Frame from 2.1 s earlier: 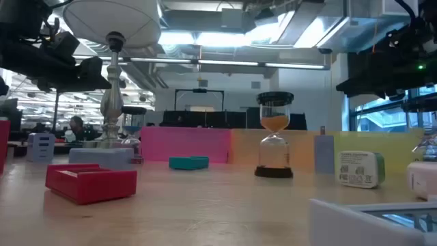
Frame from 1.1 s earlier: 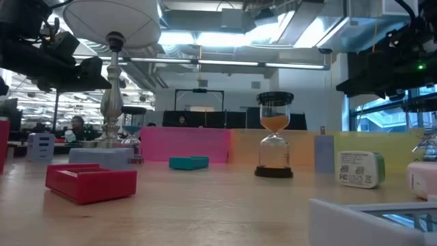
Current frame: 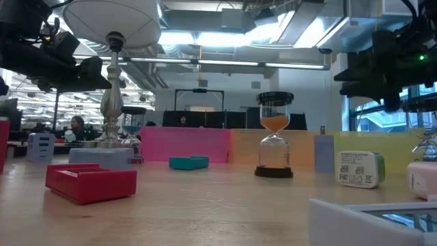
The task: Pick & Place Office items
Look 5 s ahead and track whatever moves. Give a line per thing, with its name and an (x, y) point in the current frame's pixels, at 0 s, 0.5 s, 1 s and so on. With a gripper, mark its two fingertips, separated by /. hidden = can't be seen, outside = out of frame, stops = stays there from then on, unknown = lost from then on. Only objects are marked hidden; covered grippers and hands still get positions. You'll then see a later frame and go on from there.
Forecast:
robot's left gripper: (96, 89)/(111, 87) (96, 89)/(111, 87) (100, 85)/(114, 74) (106, 84)/(116, 65) (98, 84)/(110, 67) (94, 84)/(107, 69) (93, 84)/(107, 70) (92, 84)/(107, 71) (96, 83)/(111, 70) stops
robot's right gripper: (334, 78)/(339, 92) (355, 80)/(368, 94) (351, 82)/(365, 92) (344, 80)/(355, 94) (346, 83)/(357, 98) (343, 85)/(353, 100) (327, 80)/(337, 94) (323, 75)/(325, 86) (336, 84)/(311, 90) (330, 80)/(298, 85) (361, 85)/(318, 84)

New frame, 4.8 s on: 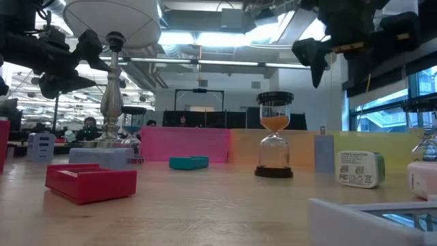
gray-blue wall charger: (324, 152) (324, 152) (324, 152) (324, 152) (322, 152) (307, 114) (295, 79) hidden hidden hidden hidden
robot's right gripper: (355, 83)/(315, 86) (367, 88)/(322, 82) (346, 125)/(303, 118) (345, 155)/(303, 151) (329, 156)/(313, 154) (320, 110)/(309, 111) (310, 97)/(313, 97) (323, 134)/(328, 133) (319, 146)/(324, 145) (317, 147)/(325, 145) (310, 111)/(319, 111)

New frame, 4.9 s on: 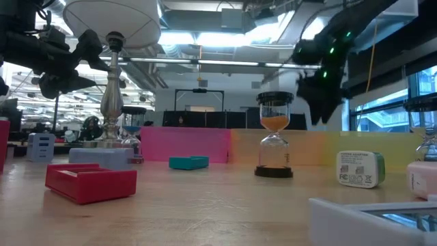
hourglass with orange sand: (274, 135) (274, 135) (274, 135) (274, 135) (274, 135) (274, 135) (272, 134) (272, 101) (262, 88) (254, 122) (247, 137)
robot's right gripper: (313, 124)/(323, 122) (304, 49)/(304, 59) outside/(302, 15) (315, 17)/(277, 40) (276, 64)/(255, 75) (272, 110)/(252, 116) (275, 122)/(264, 127) (271, 94)/(266, 103) (257, 67)/(260, 74) (250, 119)/(257, 122) (244, 128)/(250, 129)

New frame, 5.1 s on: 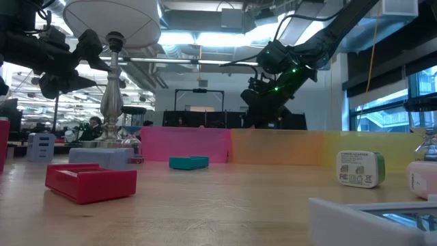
robot's right gripper: (244, 128)/(250, 129) (242, 128)/(249, 129) (239, 125)/(247, 128) (242, 68)/(249, 79) (230, 5)/(224, 30) (211, 5)/(201, 34) outside/(199, 33) outside/(196, 26) (164, 8)/(163, 31) (125, 41)/(136, 51) (123, 81)/(137, 86)

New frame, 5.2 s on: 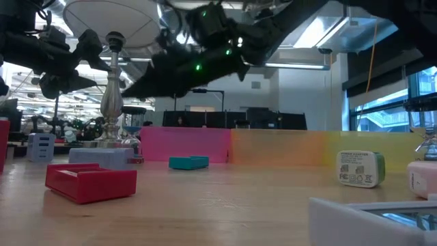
hourglass with blue sand: (132, 133) (132, 133) (134, 132) (133, 115) (154, 65) (224, 64) (271, 98) (266, 122) (261, 136) (262, 140) (263, 141)
robot's right gripper: (123, 96)/(137, 98) (124, 114)/(138, 116) (128, 120)/(137, 122) (126, 97)/(130, 102) (149, 42)/(153, 51) (227, 54)/(231, 59) (269, 87)/(275, 90) (259, 121)/(264, 122) (254, 129)/(260, 130) (255, 130)/(264, 133) (251, 121)/(266, 127)

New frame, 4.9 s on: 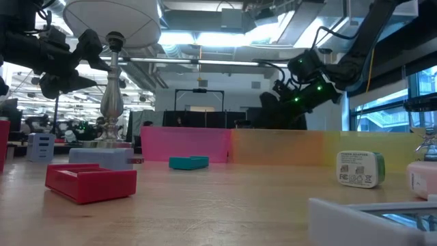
clear hourglass with black caps: (429, 139) (429, 139) (429, 139) (429, 139) hidden hidden hidden hidden hidden hidden (341, 63)
robot's right gripper: (252, 123)/(266, 129) (259, 107)/(272, 111) (295, 82)/(302, 88) (346, 66)/(336, 85) outside outside outside outside outside outside (307, 64)/(306, 64)

